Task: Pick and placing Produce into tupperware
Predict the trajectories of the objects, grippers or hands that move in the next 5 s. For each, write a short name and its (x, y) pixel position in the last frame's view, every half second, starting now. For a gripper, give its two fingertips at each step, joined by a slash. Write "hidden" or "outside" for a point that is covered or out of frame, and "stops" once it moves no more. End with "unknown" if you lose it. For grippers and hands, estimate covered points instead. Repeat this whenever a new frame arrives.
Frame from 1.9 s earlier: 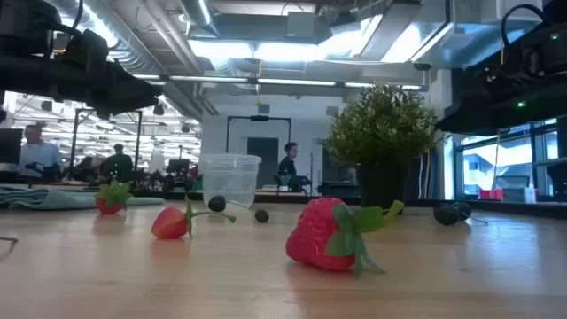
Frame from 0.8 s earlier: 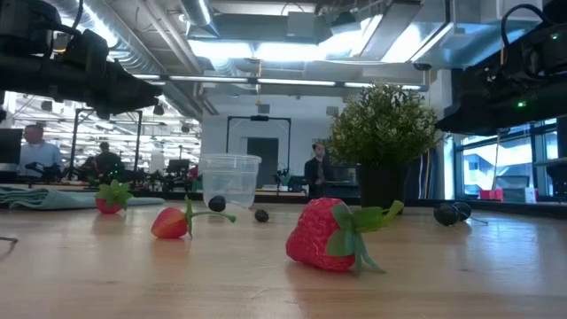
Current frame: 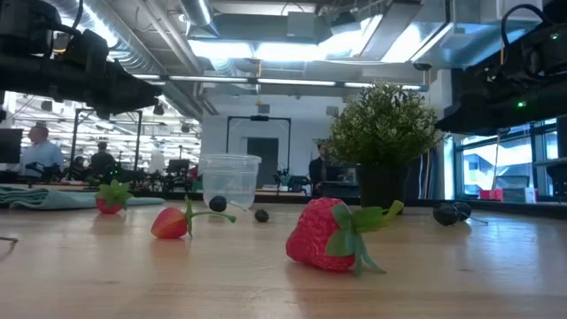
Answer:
robot's left gripper: (157, 101)/(160, 93) (157, 101)/(160, 93) (157, 101)/(160, 93) (157, 101)/(160, 93) (155, 46)/(156, 38) (178, 24)/(173, 15) (166, 55)/(148, 45) (158, 96)/(135, 87) (161, 100)/(136, 89) (159, 106)/(121, 87) (135, 135)/(95, 119)

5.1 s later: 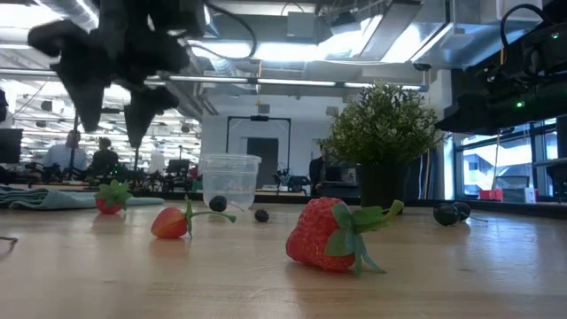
red strawberry with green leaves: (112, 199) (112, 199) (112, 199) (112, 199) (112, 199) (117, 199) (138, 187) (202, 129) (220, 139) (225, 166) (229, 178)
robot's left gripper: (135, 147)/(94, 133) (137, 184)/(95, 181) (130, 199)/(86, 200) (133, 202)/(92, 204) (124, 213)/(88, 215) (122, 213)/(100, 215) (147, 197)/(132, 198) (206, 134)/(200, 135) (236, 122)/(233, 123) (235, 170)/(232, 172) (233, 169)/(228, 173)

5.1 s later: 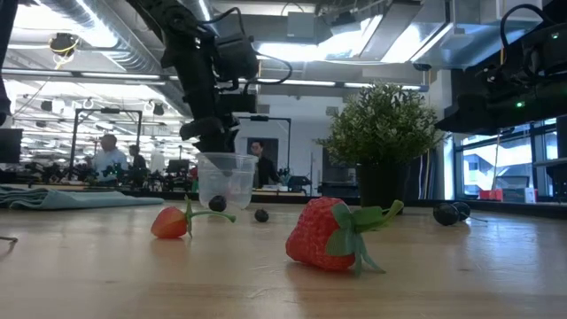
red strawberry with green leaves: (229, 180) (232, 196) (232, 196) (232, 196) (232, 196) (232, 196) (232, 196) (232, 196) (232, 196) (232, 196) hidden
robot's left gripper: (233, 168)/(228, 173) (253, 79)/(249, 75) (237, 74)/(229, 73) (228, 119)/(222, 126) (215, 177)/(209, 194) (212, 182)/(223, 191) (201, 184)/(221, 190) (203, 189)/(225, 191) (199, 189)/(224, 189) (202, 202)/(227, 198) (217, 212)/(242, 209)

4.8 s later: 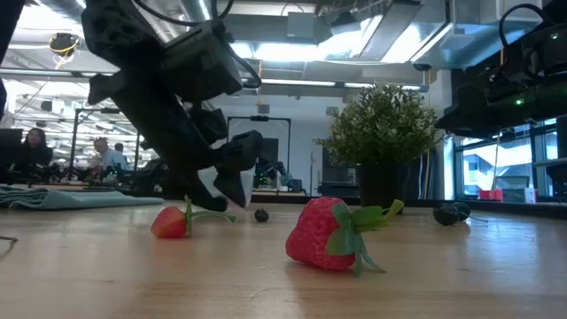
dark cherry: (219, 204) (223, 203) (228, 203) (238, 166) (229, 113) (225, 127) (222, 144) (222, 158) (217, 198) stops
robot's left gripper: (217, 209)/(242, 205) (218, 212)/(239, 210) (222, 213)/(233, 212) (239, 178)/(251, 174) (222, 115)/(232, 111) (223, 136)/(233, 132) (219, 145)/(229, 141) (220, 160)/(230, 156) (246, 140)/(253, 135) (273, 41)/(273, 34) (275, 39)/(273, 23)

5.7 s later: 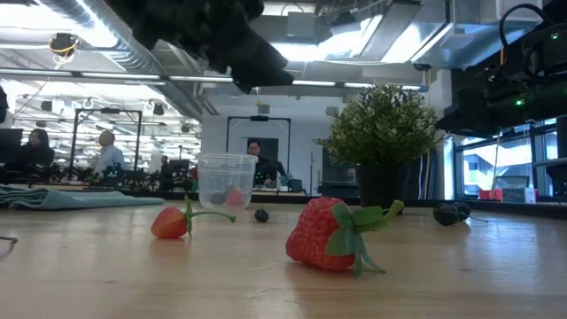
robot's left gripper: (290, 79)/(283, 64) (257, 117)/(254, 110) (276, 157)/(274, 154) (276, 208)/(277, 212) (264, 219)/(265, 222) (266, 216)/(268, 216) (257, 229)/(257, 233) (254, 233)/(254, 235) (253, 234)/(253, 235) (249, 170)/(249, 169) (232, 127)/(234, 125)

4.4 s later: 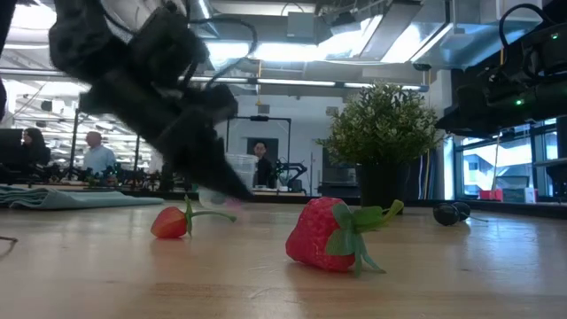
robot's left gripper: (249, 196)/(250, 195) (234, 123)/(236, 122) (225, 134)/(226, 133) (219, 164)/(221, 164) (224, 165)/(229, 164) (239, 125)/(247, 118) (239, 55)/(232, 35) (209, 76)/(202, 47) (203, 101)/(179, 73) (198, 184)/(179, 175) (186, 223)/(159, 230)

